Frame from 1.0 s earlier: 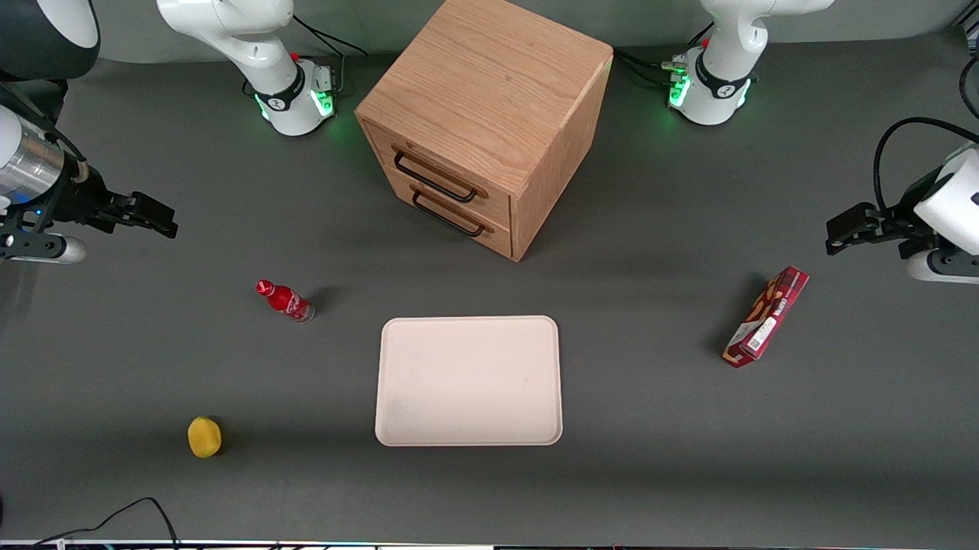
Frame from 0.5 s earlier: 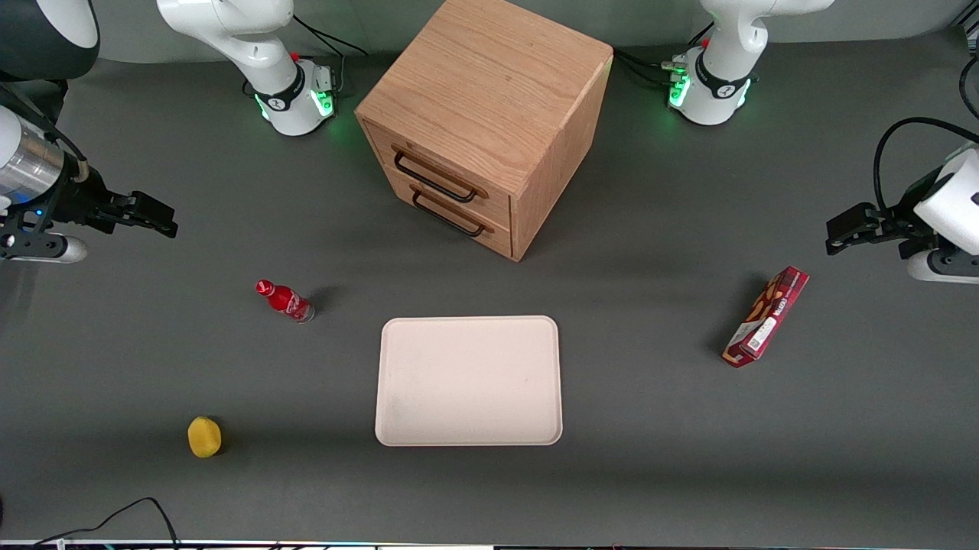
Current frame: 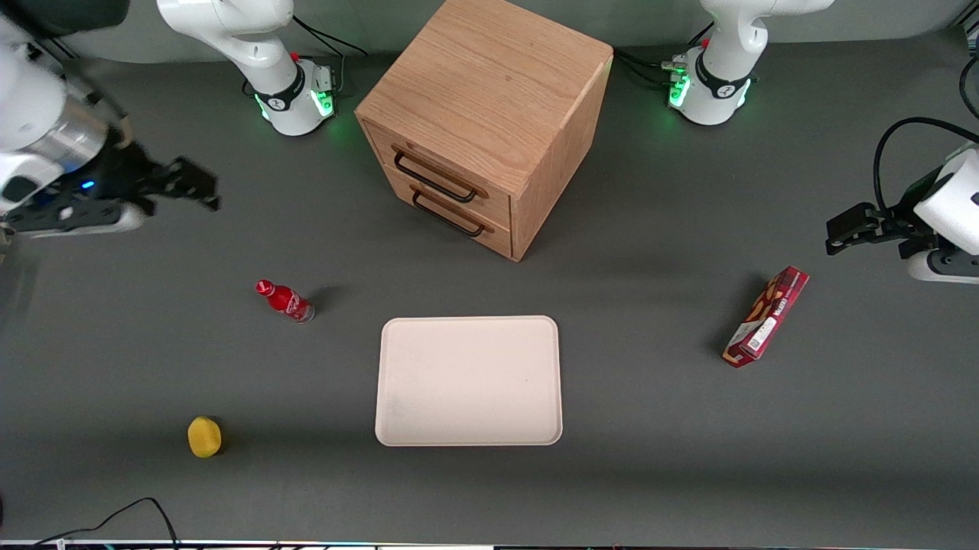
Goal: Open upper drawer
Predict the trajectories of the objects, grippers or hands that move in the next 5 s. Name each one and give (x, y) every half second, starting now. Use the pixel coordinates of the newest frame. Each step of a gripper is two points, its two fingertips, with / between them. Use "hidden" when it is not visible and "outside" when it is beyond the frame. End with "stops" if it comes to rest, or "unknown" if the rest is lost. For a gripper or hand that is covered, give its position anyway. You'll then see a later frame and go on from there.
wooden upper drawer with black handle: (479, 118) (479, 118) (479, 118) (479, 118) (479, 118) (479, 118) (471, 130) (457, 151) (443, 171) (432, 187) (423, 199)
gripper: (157, 212)/(215, 207) (273, 203)/(316, 166) (353, 211)/(387, 173) (390, 215)/(422, 180) (405, 213)/(436, 179) (410, 212)/(441, 180) (401, 223)/(432, 191) (385, 253)/(418, 222) (375, 277)/(409, 247) (358, 296)/(391, 265) (345, 306)/(377, 273)

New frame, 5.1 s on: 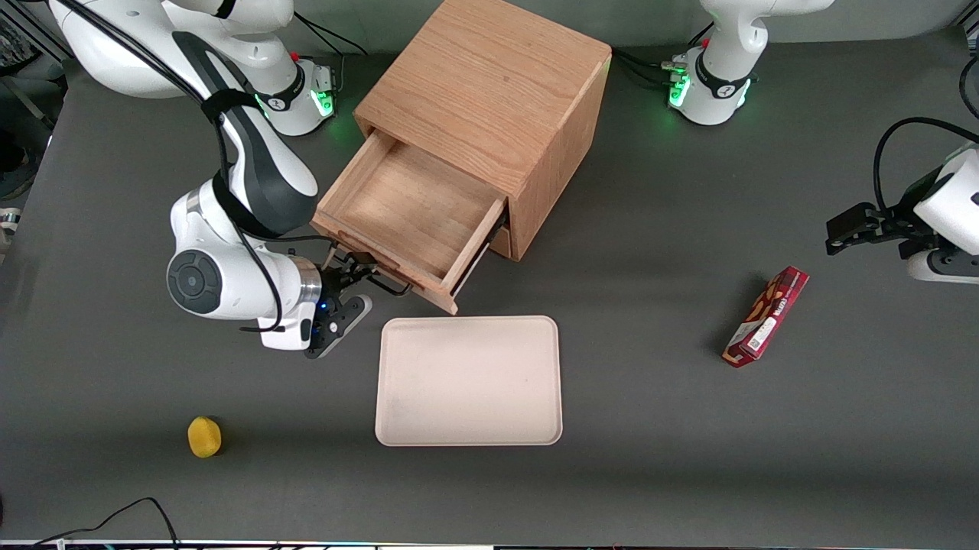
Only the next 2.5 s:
wooden upper drawer with black handle: (422, 200) (412, 214) stops
gripper: (343, 308)/(376, 275) (330, 328)/(361, 294) (327, 329)/(358, 294) (287, 303)/(324, 265) (206, 195)/(266, 179) (135, 215)/(190, 217)

